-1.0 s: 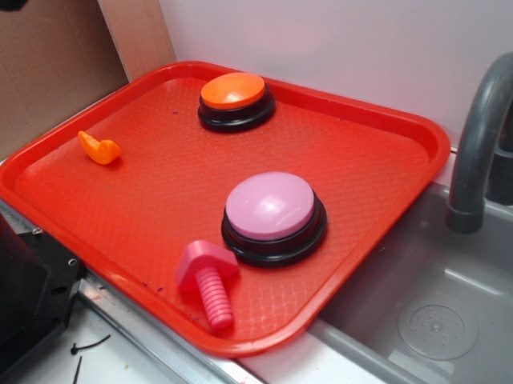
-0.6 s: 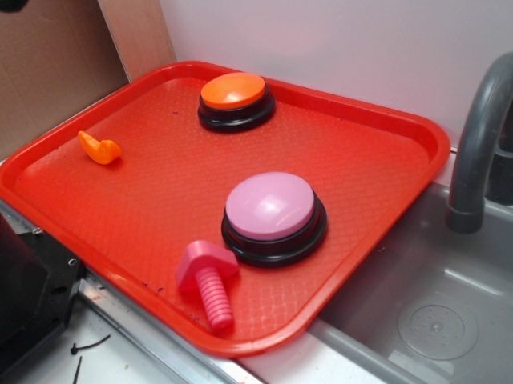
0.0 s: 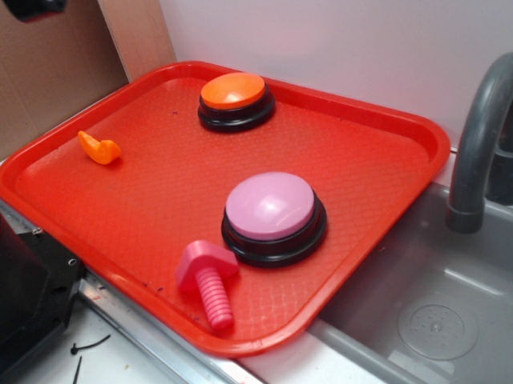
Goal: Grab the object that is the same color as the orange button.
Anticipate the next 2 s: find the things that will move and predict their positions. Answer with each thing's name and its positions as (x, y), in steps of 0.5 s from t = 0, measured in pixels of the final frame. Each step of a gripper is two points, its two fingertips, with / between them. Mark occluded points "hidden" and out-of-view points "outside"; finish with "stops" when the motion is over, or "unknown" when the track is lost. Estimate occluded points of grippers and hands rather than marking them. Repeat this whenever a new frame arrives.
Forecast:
robot's right gripper: outside/(48, 28) (46, 91)/(110, 64) (73, 142)/(118, 109) (76, 166)/(114, 134) (91, 171)/(110, 154)

